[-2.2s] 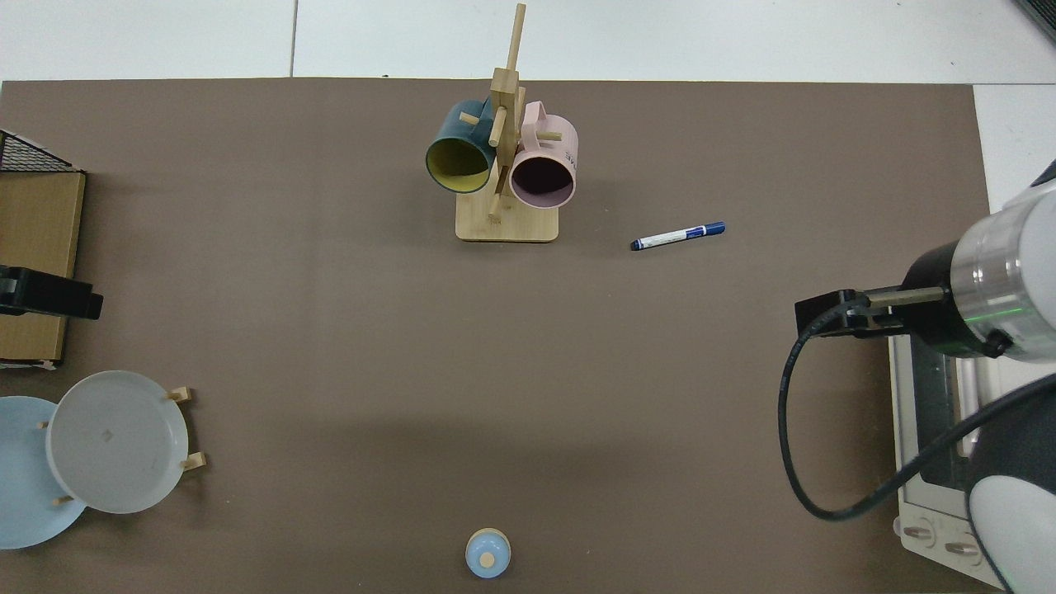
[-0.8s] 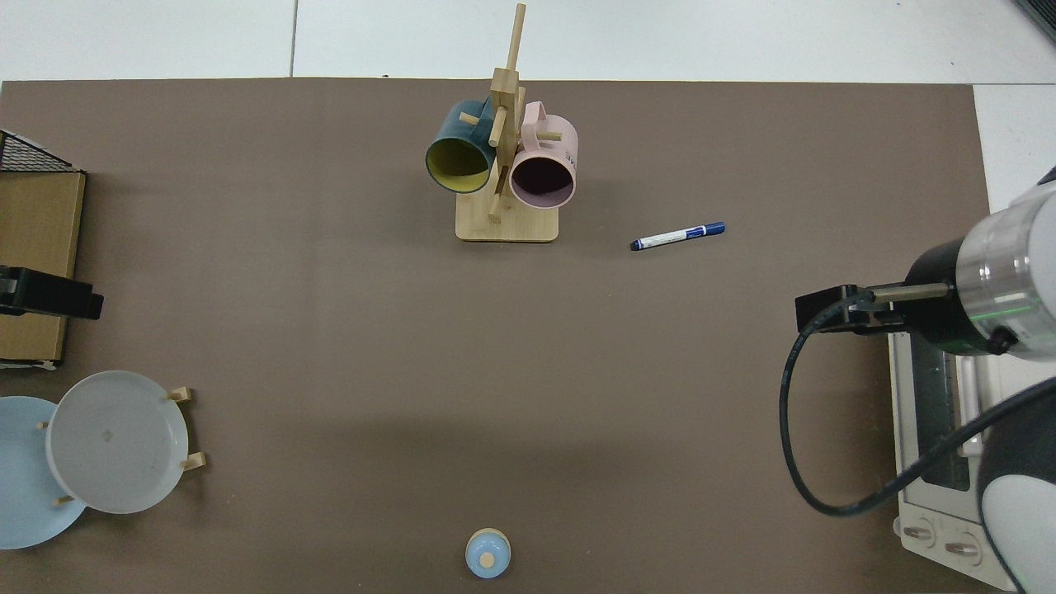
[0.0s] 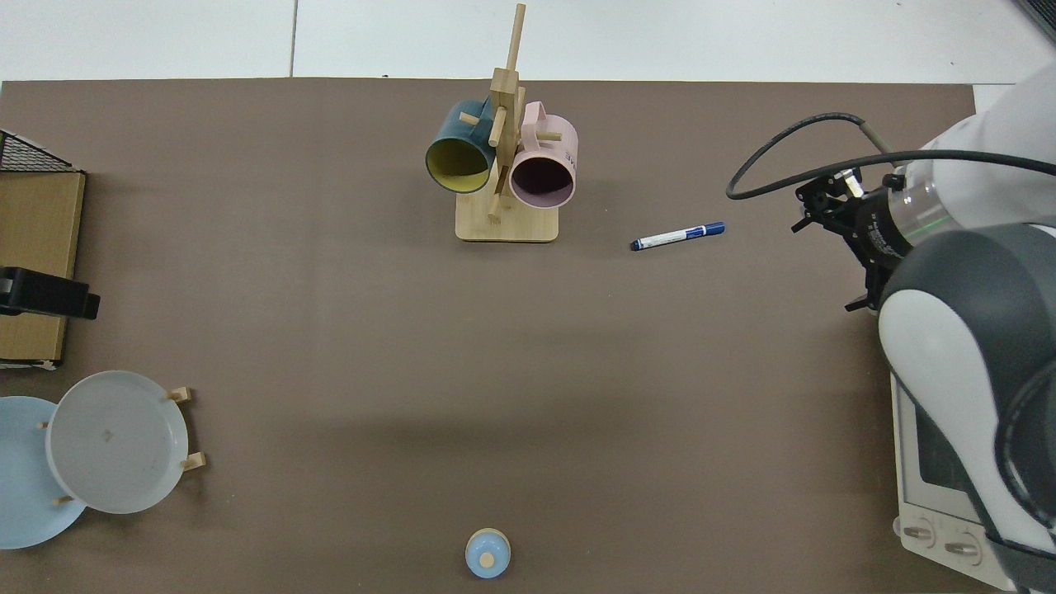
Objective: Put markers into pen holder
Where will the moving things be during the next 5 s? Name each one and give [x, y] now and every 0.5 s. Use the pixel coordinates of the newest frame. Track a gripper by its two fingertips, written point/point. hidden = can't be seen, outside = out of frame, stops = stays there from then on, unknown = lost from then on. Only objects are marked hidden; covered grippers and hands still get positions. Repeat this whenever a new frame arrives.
blue and white marker: [678, 236] [678, 236] [678, 236] [678, 236] [678, 236] [678, 236] [678, 236] [679, 237] [678, 240] [712, 264] [792, 319]
robot's left gripper: [91, 308]/outside [84, 308]/outside [80, 309]/outside [79, 312]/outside [79, 314]/outside [65, 314]/outside [65, 314]/outside [65, 314]/outside [68, 315]/outside stops
robot's right gripper: [847, 302]/[799, 230] [795, 274]/[767, 203] [765, 253]/[745, 189] [732, 250]/[714, 194] [713, 254]/[696, 201] [706, 259]/[689, 206] [700, 253]/[688, 215] [694, 240]/[691, 231] [695, 242]/[692, 232] [769, 259]/[764, 247] [813, 317]/[806, 302]

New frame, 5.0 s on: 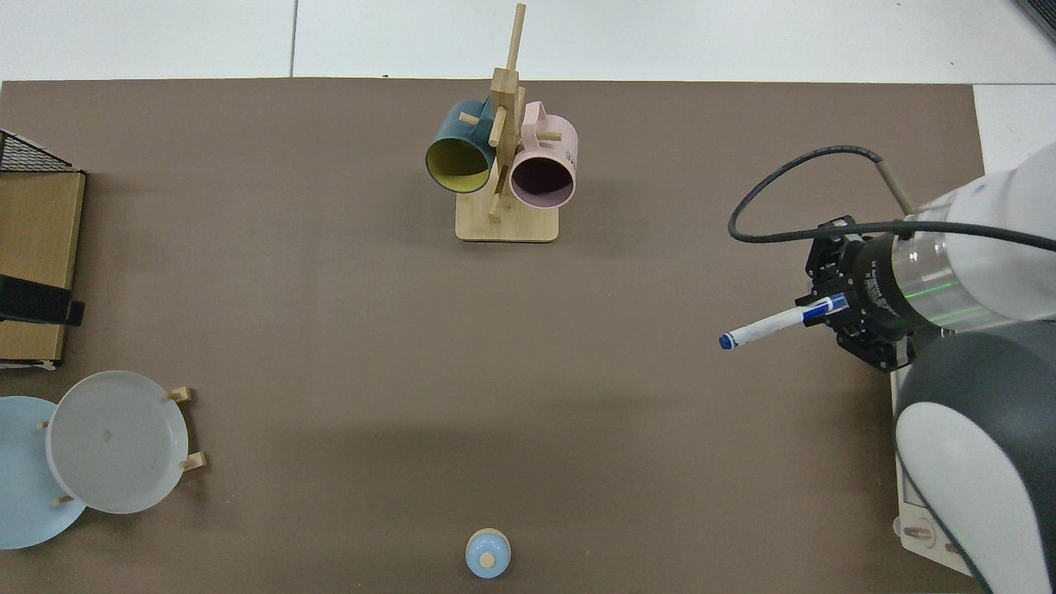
blue and white marker: [794, 318] [694, 344] [573, 363] [505, 375] [479, 383] [479, 379] [483, 371] [490, 358] [494, 352] [484, 345] [431, 335]
robot's left gripper: [74, 315]/outside [171, 320]/[78, 302] [293, 360]/[231, 299] [366, 401]/[337, 311] [430, 402]/[407, 317] [477, 399]/[459, 323] [480, 382]/[472, 346] [478, 371]/[475, 356] [470, 363]/[466, 349] [440, 348]/[435, 333] [407, 358]/[403, 343]
robot's right gripper: [814, 315]/[807, 301] [719, 353]/[712, 338] [599, 360]/[596, 344] [528, 383]/[524, 368] [524, 381]/[520, 367] [519, 377]/[515, 362] [518, 370]/[514, 355] [517, 363]/[513, 346] [590, 356]/[564, 275] [794, 328]/[725, 266] [908, 316]/[811, 300]

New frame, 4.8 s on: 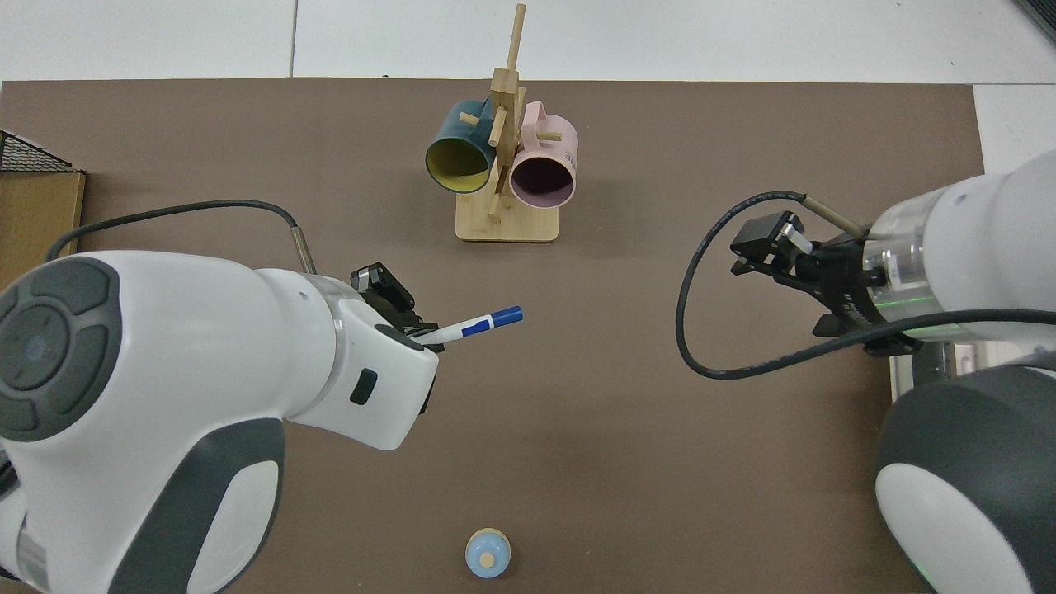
blue and white marker: [459, 330] [392, 342] [369, 341] [178, 299] [52, 274] hidden hidden hidden hidden hidden hidden
robot's left gripper: [425, 353]/[420, 339] [368, 360]/[363, 345] [301, 363]/[295, 348] [147, 330]/[139, 314] outside outside outside outside outside outside outside
robot's right gripper: [874, 317]/[786, 282] [914, 318]/[816, 318] [929, 322]/[830, 333] [957, 325]/[856, 319] [944, 332]/[843, 315] [931, 335]/[833, 317] stops

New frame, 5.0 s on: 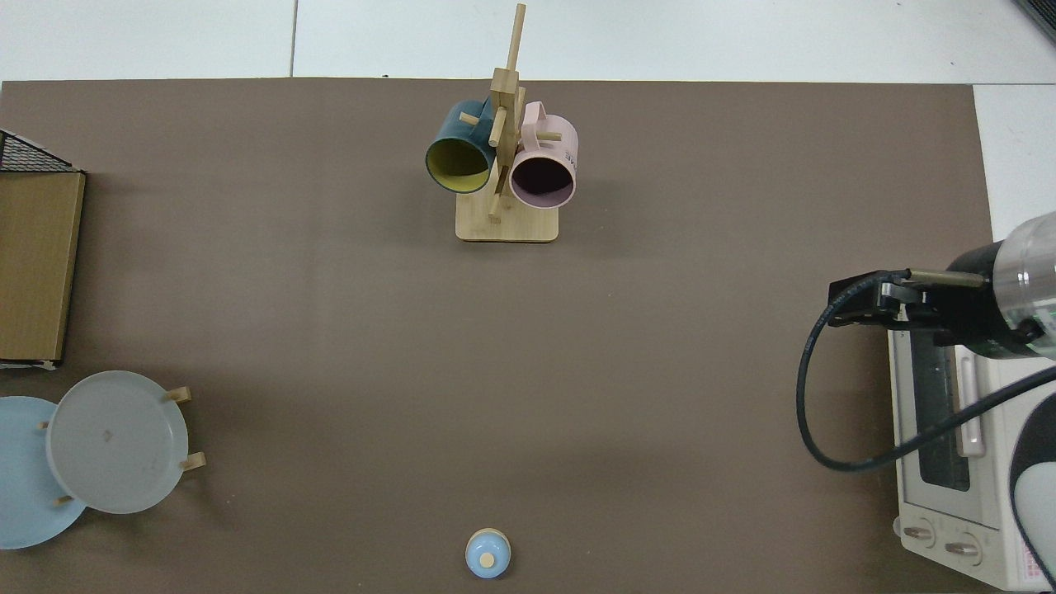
robot's left gripper: outside outside outside outside outside outside outside outside [72, 342]/outside [94, 329]/[1, 296] [83, 310]/outside

